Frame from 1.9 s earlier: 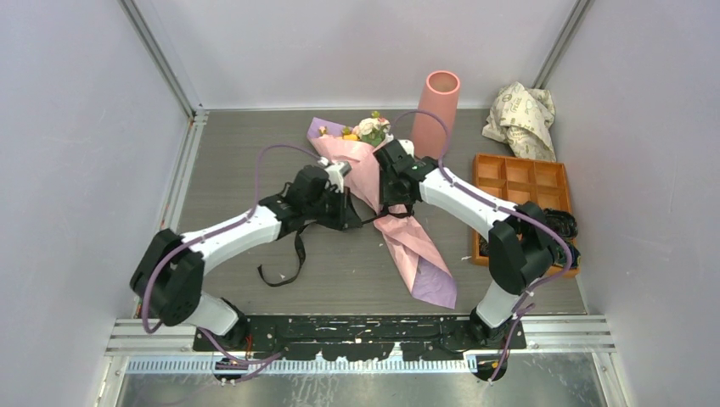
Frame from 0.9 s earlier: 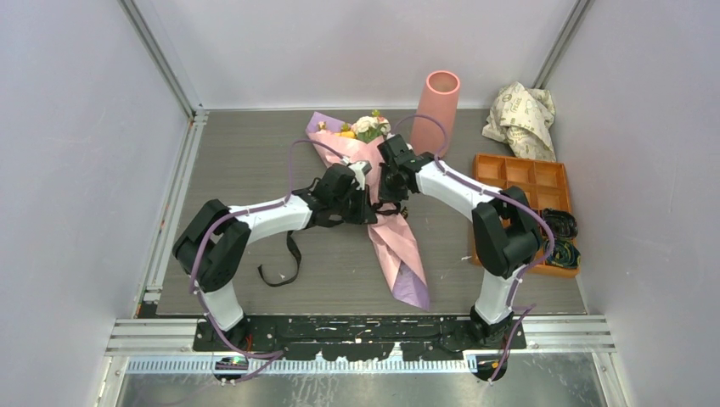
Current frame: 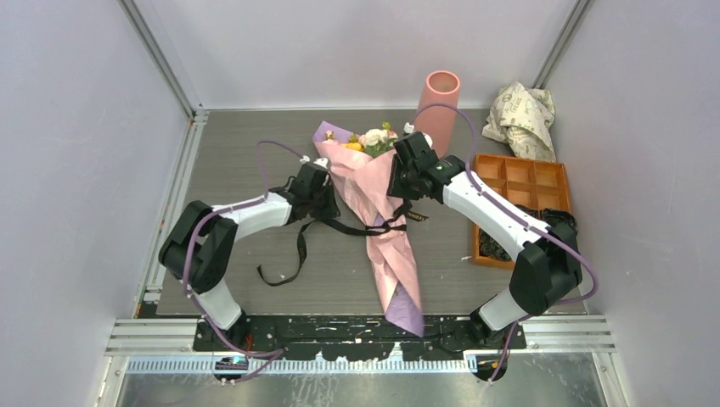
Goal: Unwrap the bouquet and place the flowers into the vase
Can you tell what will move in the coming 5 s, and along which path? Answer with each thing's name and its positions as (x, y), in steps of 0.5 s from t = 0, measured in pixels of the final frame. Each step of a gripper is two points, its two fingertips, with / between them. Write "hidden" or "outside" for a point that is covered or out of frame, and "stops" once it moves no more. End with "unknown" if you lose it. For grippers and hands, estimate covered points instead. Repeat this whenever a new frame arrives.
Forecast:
long black ribbon: (335, 241) (335, 241) (335, 241) (335, 241) (335, 241) (335, 241) (335, 241) (335, 241) (335, 241) (335, 240) (367, 205)
robot's left gripper: (339, 213)/(339, 213) (326, 192)/(326, 192) (240, 164)/(243, 163) (238, 176)/(242, 175) (237, 177)/(242, 176) (234, 178)/(238, 177) (235, 180)/(239, 179) (236, 181)/(241, 180) (237, 182)/(242, 180) (236, 181)/(241, 180) (243, 181)/(248, 180)
robot's right gripper: (388, 193)/(397, 194) (365, 212)/(377, 210) (332, 233)/(343, 227) (323, 223)/(333, 216) (323, 220)/(327, 217) (325, 224)/(325, 224) (318, 228)/(329, 222) (321, 235)/(321, 235) (317, 227)/(328, 220) (318, 230)/(318, 230) (331, 191)/(331, 191)

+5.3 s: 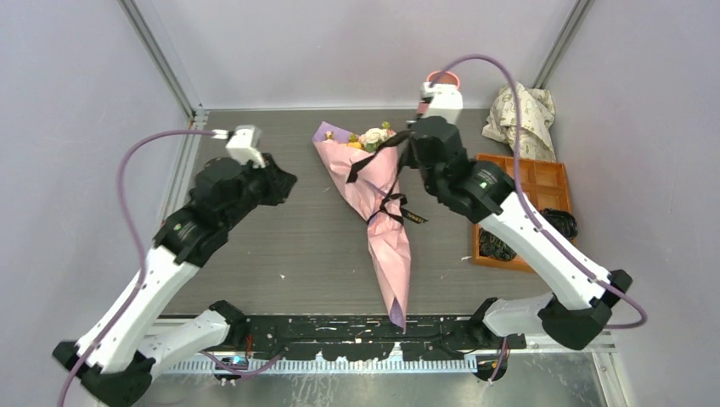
long black ribbon: (387, 183) (396, 219) (390, 227) (389, 228) (388, 227) stops
robot's left gripper: (291, 176)/(296, 176) (353, 208)/(357, 210) (353, 216)/(359, 218) (368, 223)/(374, 225) (378, 214)/(384, 217) (379, 222)/(380, 222) (374, 217)/(375, 218) (372, 217)/(373, 217) (368, 216)/(369, 217) (357, 213)/(357, 213) (326, 208)/(328, 208)
robot's right gripper: (414, 139)/(414, 139) (445, 175)/(465, 180) (403, 204)/(420, 205) (393, 217)/(410, 218) (392, 218)/(409, 220) (394, 220)/(402, 220) (389, 219)/(399, 218) (380, 221)/(392, 220) (377, 227)/(391, 226) (383, 222)/(387, 222) (395, 216)/(396, 216)

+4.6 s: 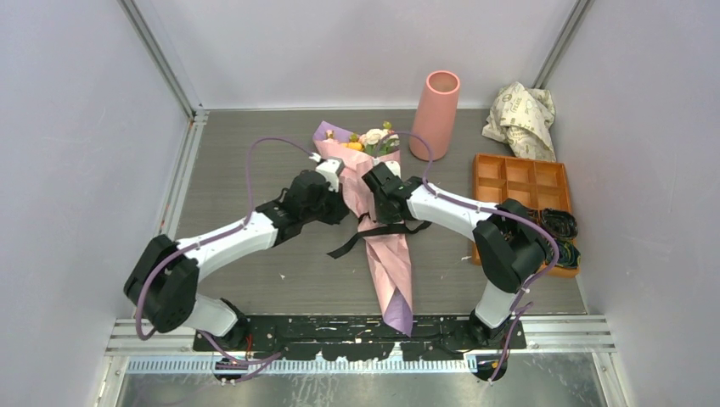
long black ribbon: (379, 232) (386, 230) (385, 230) (387, 232) (389, 233) (390, 231) (392, 228) stops
robot's left gripper: (346, 210)/(347, 210) (337, 211)/(340, 211) (360, 214)/(365, 216) (368, 214)/(372, 215) (375, 223)/(377, 223) (360, 217)/(361, 217) (338, 217)/(340, 217) (351, 216)/(354, 217) (373, 207)/(376, 209) (387, 196)/(391, 199) (393, 208)/(398, 211)
robot's right gripper: (386, 219)/(388, 219) (399, 215)/(399, 215) (401, 210)/(401, 210) (399, 211)/(400, 211) (400, 211)/(400, 211) (415, 206)/(415, 207) (449, 210)/(449, 210) (441, 200)/(455, 205) (401, 213)/(414, 215) (409, 204)/(415, 205) (424, 198)/(424, 198)

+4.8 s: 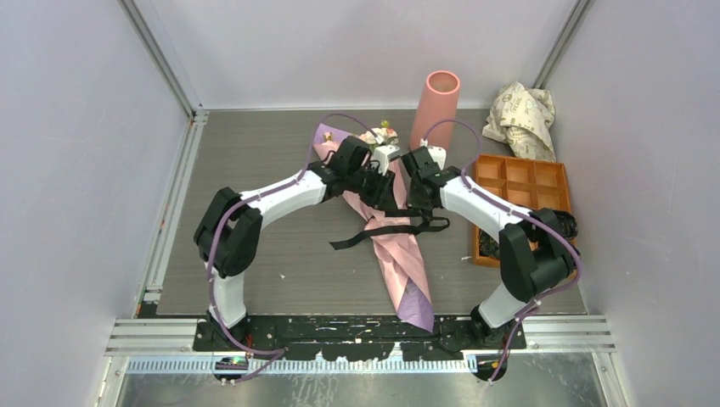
long black ribbon: (394, 225) (393, 223) (393, 216) (406, 218) (409, 221) (408, 223) (407, 224) (403, 231) (395, 229) (386, 220) (358, 215)
robot's left gripper: (393, 205)/(397, 208) (393, 207)/(398, 211) (372, 220)/(373, 221) (310, 204)/(311, 204) (375, 164)/(382, 170) (400, 204)/(407, 213) (405, 207)/(411, 215) (407, 233)/(408, 234) (387, 215)/(388, 216) (366, 205)/(367, 206) (295, 165)/(298, 166)
robot's right gripper: (420, 203)/(420, 203) (428, 189)/(428, 189) (440, 186)/(440, 186) (470, 190)/(470, 190) (470, 189)/(485, 198) (495, 173)/(515, 190) (487, 178)/(507, 194) (481, 183)/(500, 197) (447, 193)/(464, 204) (403, 212)/(421, 219) (401, 222)/(416, 227)

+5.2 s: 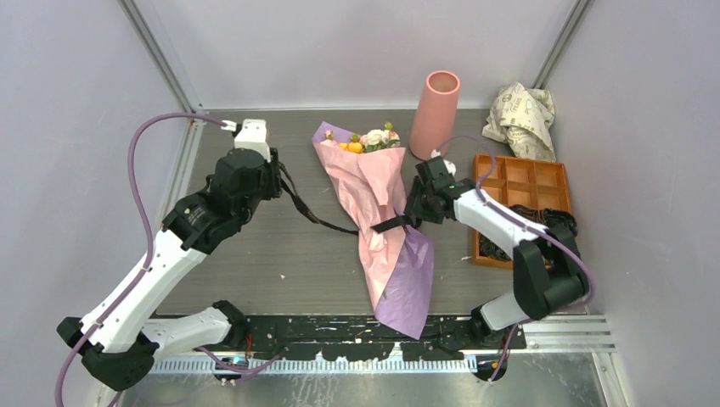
pink and purple wrapping paper: (381, 228) (386, 227) (389, 225) (391, 224) (393, 223) (387, 223) (378, 224) (367, 222) (360, 221) stops
long black ribbon: (343, 212) (343, 227) (343, 236) stops
pink rose stem: (357, 202) (355, 202) (353, 202) (349, 202) (345, 201) (340, 201) (335, 200) stops
robot's left gripper: (263, 171)/(278, 172) (229, 180)/(266, 172) (230, 181)/(266, 173) (241, 183)/(276, 176) (228, 180)/(265, 172) (206, 182)/(245, 172) (210, 178)/(250, 167) (253, 163)/(288, 156) (292, 178)/(322, 172) (276, 179)/(309, 173) (255, 174)/(291, 168)
robot's right gripper: (407, 213)/(424, 218) (385, 173)/(406, 175) (385, 198)/(405, 200) (394, 204)/(410, 206) (370, 199)/(370, 199) (297, 222)/(304, 222) (314, 177)/(337, 174) (382, 124)/(406, 129) (377, 170)/(388, 172) (331, 179)/(348, 178) (328, 188)/(346, 186)

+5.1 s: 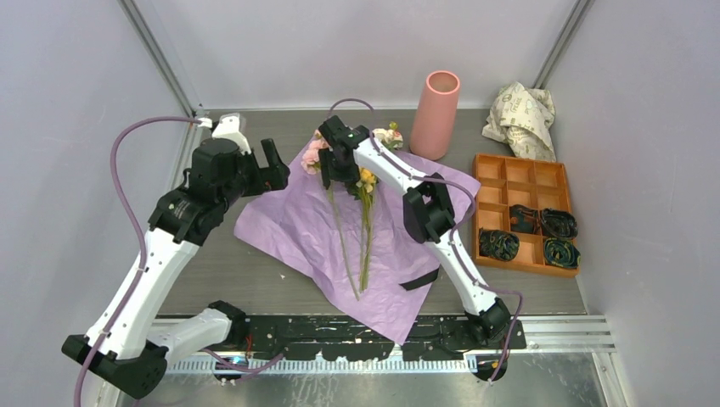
pink rose stem: (332, 202) (331, 203) (331, 204) (345, 163) (380, 59) hidden hidden (450, 40) (439, 47) (429, 53) (420, 58)
robot's left gripper: (251, 174)/(288, 169) (250, 176)/(286, 171) (250, 178)/(286, 174) (245, 178)/(281, 174) (251, 177)/(285, 174) (264, 174)/(297, 170) (270, 174)/(302, 170) (272, 173)/(304, 170) (278, 172)/(309, 168) (292, 175)/(321, 171) (318, 177)/(343, 172)
robot's right gripper: (328, 188)/(345, 186) (327, 191)/(332, 190) (327, 192)/(328, 192) (323, 155)/(324, 155) (384, 31)/(385, 30) outside outside (466, 8)/(467, 8) (461, 40)/(468, 43) (446, 55)/(475, 66) (473, 44)/(507, 63)

